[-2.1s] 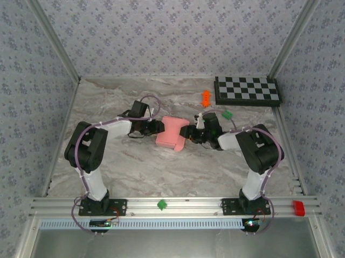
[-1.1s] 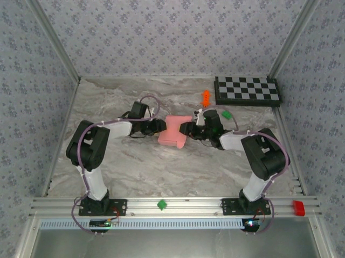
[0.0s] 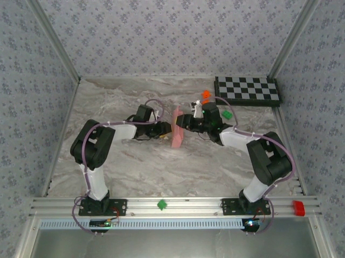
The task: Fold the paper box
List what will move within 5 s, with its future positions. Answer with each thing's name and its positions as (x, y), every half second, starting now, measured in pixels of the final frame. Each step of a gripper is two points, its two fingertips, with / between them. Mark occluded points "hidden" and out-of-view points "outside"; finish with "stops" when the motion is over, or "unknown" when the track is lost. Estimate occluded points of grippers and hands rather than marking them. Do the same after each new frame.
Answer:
robot's left gripper: (167, 133)/(172, 131) (161, 133)/(166, 130) (161, 127)/(167, 124) (165, 121)/(169, 119) (168, 119)/(173, 117) (158, 115)/(165, 113) (161, 112)/(177, 114) (168, 120)/(183, 124) (171, 124)/(181, 127) (171, 123)/(179, 127) (167, 122)/(174, 128)
robot's right gripper: (175, 121)/(179, 122) (172, 120)/(178, 121) (182, 117)/(189, 118) (179, 124)/(185, 126) (180, 125)/(184, 127) (184, 121)/(191, 123) (204, 129)/(212, 131) (210, 135)/(218, 137) stops

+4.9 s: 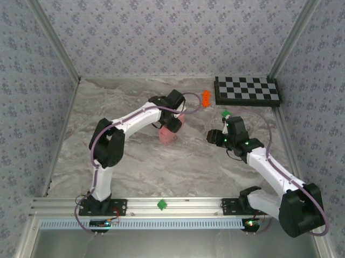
robot's left gripper: (167, 122)/(175, 128) (169, 121)/(174, 128) (171, 121)/(173, 129) (175, 122)/(175, 130) (177, 117)/(176, 129) (172, 100)/(177, 118) (139, 96)/(154, 103) (139, 122)/(151, 122) (149, 125)/(156, 125) (151, 125)/(158, 125) (152, 123)/(158, 123)
robot's right gripper: (210, 136)/(218, 138) (210, 136)/(219, 139) (210, 137)/(219, 139) (211, 138)/(219, 141) (211, 138)/(220, 141) (210, 134)/(220, 136) (205, 123)/(215, 122) (196, 122)/(204, 120) (192, 120)/(199, 118) stops

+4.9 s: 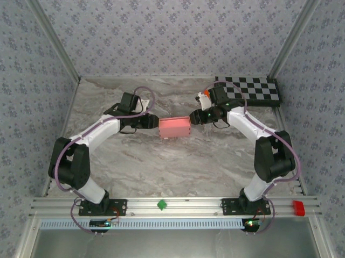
robot's right gripper: (191, 120)/(197, 119) (191, 120)/(196, 119) (191, 121)/(195, 120) (190, 122)/(193, 121) (190, 121)/(193, 121) (189, 121)/(192, 120) stops

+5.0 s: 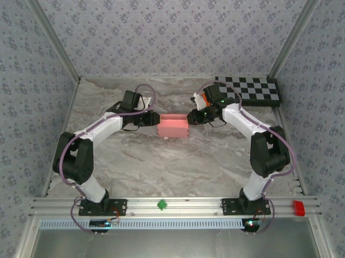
robot's left gripper: (157, 121)/(160, 121) (156, 122)/(159, 121) (156, 123)/(158, 123) (155, 123)/(159, 123) (153, 120)/(160, 120) (154, 114)/(161, 114) (154, 119)/(160, 118) (154, 119)/(160, 119) (154, 119)/(160, 119) (154, 121)/(160, 121) (153, 125)/(160, 124)

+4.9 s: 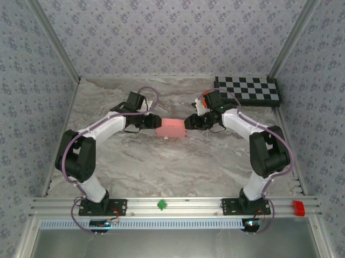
pink paper box: (171, 128) (171, 127) (171, 127) (172, 127) (172, 127) (172, 127) (172, 127) (172, 126) (167, 120) (160, 114) (157, 112)
robot's left gripper: (153, 125)/(160, 124) (154, 125)/(160, 124) (153, 125)/(160, 124) (147, 116)/(161, 116) (155, 111)/(164, 123) (163, 116)/(166, 130) (165, 117)/(167, 129) (166, 121)/(167, 129) (162, 117)/(163, 124) (152, 111)/(155, 118) (150, 110)/(153, 118)
robot's right gripper: (185, 127)/(191, 127) (186, 127)/(191, 128) (186, 124)/(192, 124) (191, 117)/(198, 116) (203, 131)/(211, 131) (205, 134)/(213, 133) (206, 134)/(214, 134) stops

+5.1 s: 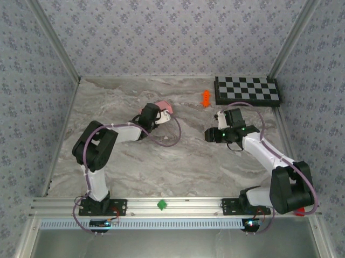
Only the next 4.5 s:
robot's left gripper: (150, 110)/(153, 118) (149, 109)/(154, 123) (152, 109)/(158, 126) (131, 100)/(146, 112) (99, 114)/(120, 114) (91, 135)/(110, 132) (95, 128)/(114, 126) (98, 124)/(116, 123) (99, 126)/(117, 125) (98, 124)/(116, 122)
robot's right gripper: (206, 136)/(215, 136) (206, 136)/(214, 136) (207, 136)/(215, 137) (216, 132)/(225, 133) (234, 125)/(243, 128) (243, 127)/(252, 130) (238, 124)/(248, 125) (237, 120)/(247, 121) (231, 123)/(243, 123) (229, 123)/(247, 123)

